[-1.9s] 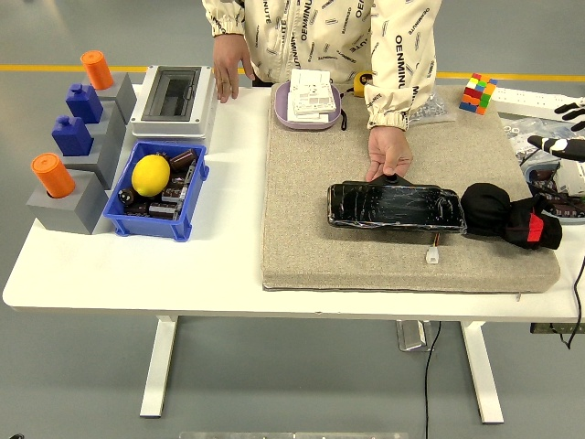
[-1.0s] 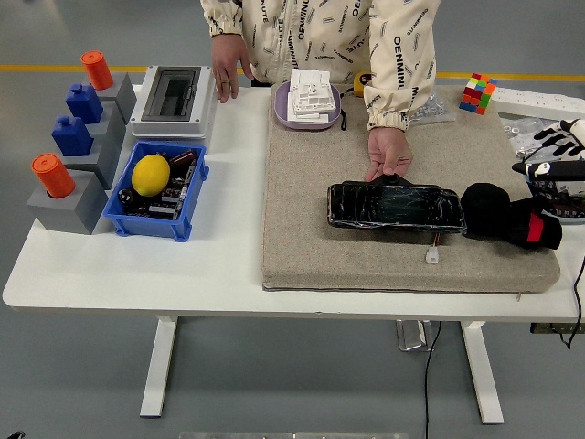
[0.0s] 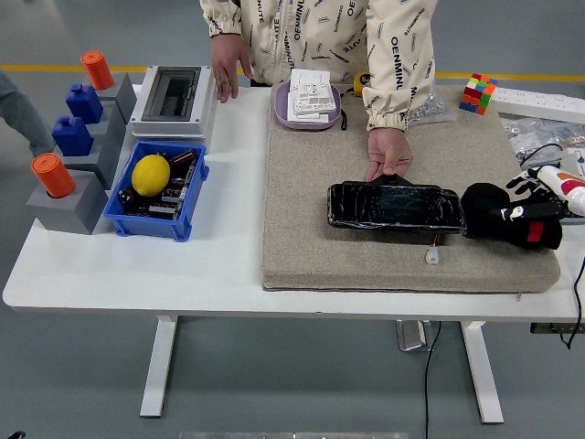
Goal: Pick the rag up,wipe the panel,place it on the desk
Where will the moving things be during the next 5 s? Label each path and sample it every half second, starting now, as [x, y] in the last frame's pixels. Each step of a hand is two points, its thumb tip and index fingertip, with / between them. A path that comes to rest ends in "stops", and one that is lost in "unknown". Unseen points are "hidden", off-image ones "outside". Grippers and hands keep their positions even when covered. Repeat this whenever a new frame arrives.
black rag with red patch: [510, 217] [510, 218] [507, 219] [505, 220] [504, 224] [502, 228] [499, 232] [502, 233] [511, 223] [520, 201] [515, 193]
right robot hand: [490, 213]/[507, 186] [479, 217]/[495, 192] [469, 222]/[487, 195] [463, 225]/[483, 197] [466, 231]/[481, 198] [466, 238]/[480, 202] [465, 241]/[479, 205] [468, 237]/[482, 205] [478, 225]/[492, 192] [487, 202]/[502, 170] [483, 195]/[497, 161]
left robot hand: [35, 437]/[24, 434] [36, 437]/[25, 433] [39, 437]/[29, 430] [43, 437]/[33, 427] [45, 437]/[36, 426] [47, 437]/[38, 425] [47, 437]/[39, 425] [47, 437]/[40, 424] [47, 437]/[40, 422] [47, 437]/[39, 422] [42, 437]/[33, 427]

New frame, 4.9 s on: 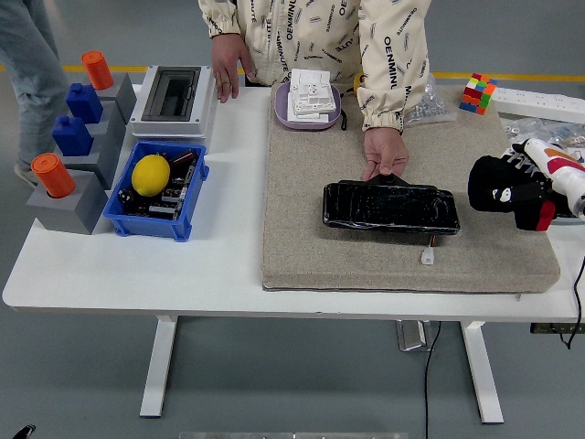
black rag with red patch: [517, 191] [505, 198] [497, 197] [485, 196] [457, 196] [421, 198] [389, 201] [363, 198] [361, 197] [402, 199] [458, 199]
right robot hand: [485, 193]/[500, 160] [473, 201]/[487, 166] [464, 200]/[477, 164] [452, 199]/[463, 163] [423, 201]/[434, 165] [388, 203]/[398, 167] [356, 206]/[366, 169] [332, 203]/[340, 166] [329, 202]/[338, 165] [369, 203]/[381, 167] [425, 203]/[439, 168]
left robot hand: [43, 437]/[34, 426] [38, 437]/[28, 433] [36, 437]/[26, 434] [35, 437]/[24, 434] [34, 437]/[23, 434] [33, 437]/[22, 432] [33, 437]/[22, 430] stops

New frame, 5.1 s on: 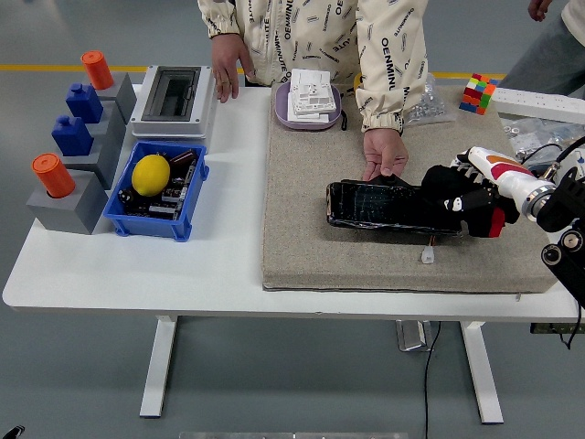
black rag with red patch: [470, 199] [499, 202] [488, 198] [456, 195] [418, 193] [383, 191] [360, 191] [370, 193] [420, 196] [473, 198] [494, 198]
right robot hand: [437, 203]/[451, 168] [467, 205]/[481, 169] [456, 203]/[467, 166] [427, 201]/[434, 163] [391, 198]/[397, 160] [357, 197]/[362, 158] [334, 196]/[338, 157] [343, 198]/[348, 160] [392, 202]/[400, 164] [445, 204]/[456, 168] [465, 205]/[476, 168]
human hand on the left: [253, 79]/[235, 97] [252, 77]/[234, 97] [250, 76]/[233, 97] [250, 76]/[234, 97] [250, 77]/[234, 97] outside outside outside [256, 64]/[245, 84] [259, 66]/[246, 88] [260, 66]/[244, 91]

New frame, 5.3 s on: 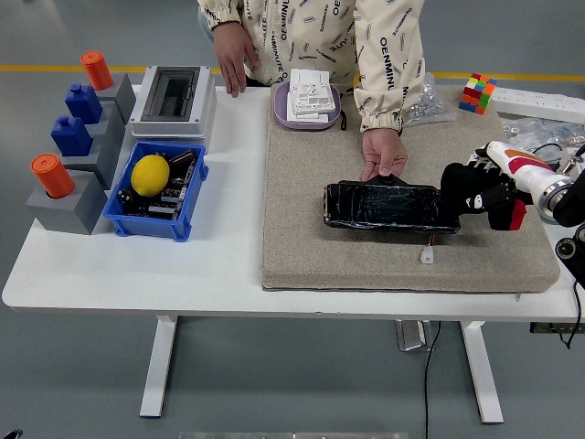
black rag with red patch: [487, 195] [447, 194] [396, 199] [356, 202] [324, 208] [377, 205] [436, 203] [480, 204] [501, 204] [513, 207] [519, 208]
right robot hand: [459, 202]/[468, 164] [420, 200]/[427, 163] [368, 208]/[374, 168] [330, 213]/[333, 174] [300, 219]/[300, 179] [353, 215]/[357, 175] [412, 213]/[420, 173] [456, 215]/[464, 175] [477, 214]/[486, 174] [488, 217]/[498, 177] [494, 218]/[504, 179]

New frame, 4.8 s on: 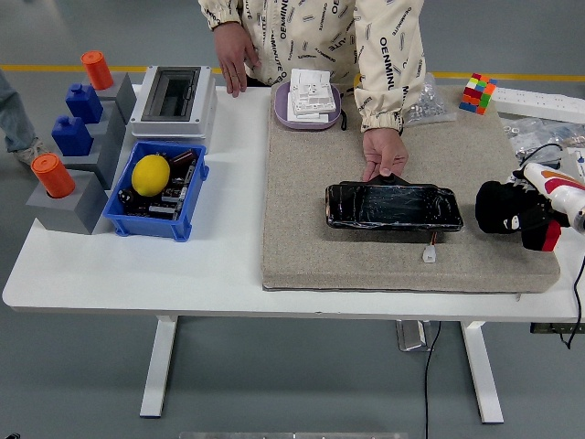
black rag with red patch: [522, 213] [514, 199] [511, 195] [506, 199] [501, 202] [500, 202] [499, 199] [499, 198] [499, 199] [499, 199] [503, 203]
right robot hand: [497, 223]/[506, 184] [489, 209]/[500, 171] [486, 203]/[499, 166] [481, 203]/[498, 168] [475, 199]/[494, 168] [473, 199]/[491, 168] [475, 195]/[491, 161] [476, 191]/[494, 157] [477, 191]/[495, 156] [478, 189]/[498, 149] [480, 186]/[501, 145]
human hand on the left: [259, 66]/[243, 91] [259, 66]/[244, 91] [258, 66]/[243, 91] [259, 66]/[243, 91] [259, 66]/[243, 91] [259, 66]/[244, 91] [263, 59]/[252, 81] [275, 49]/[269, 66] [282, 52]/[276, 67] stops
human hand on the right: [385, 175]/[364, 180] [386, 175]/[365, 180] [385, 175]/[364, 180] [386, 175]/[365, 180] [386, 175]/[365, 180] [386, 175]/[365, 180] [386, 174]/[365, 180] [386, 173]/[365, 179] [409, 170]/[387, 177] [463, 169]/[441, 175] [486, 174]/[466, 177]

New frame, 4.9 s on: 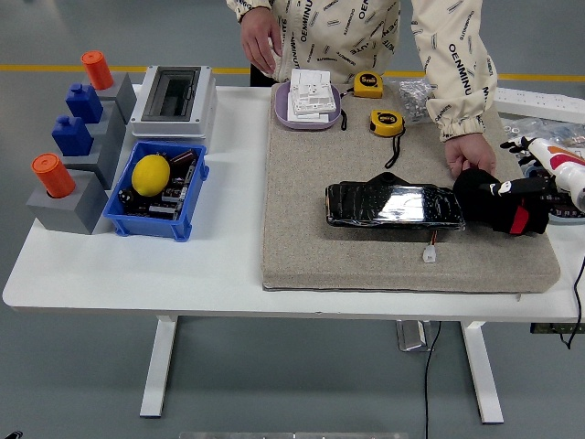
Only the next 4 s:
black rag with red patch: [501, 202] [511, 209] stops
human hand on the left: [281, 55]/[274, 69] [282, 56]/[274, 70] [281, 57]/[273, 71] [259, 56]/[253, 68] [239, 57]/[234, 68] [238, 66]/[232, 77] [257, 78]/[245, 95] [260, 80]/[245, 101] [259, 79]/[245, 101]
human hand on the right: [485, 172]/[465, 175] [488, 182]/[469, 184] [489, 182]/[471, 184] [427, 176]/[410, 179] [388, 174]/[372, 178] [386, 176]/[367, 180] stops

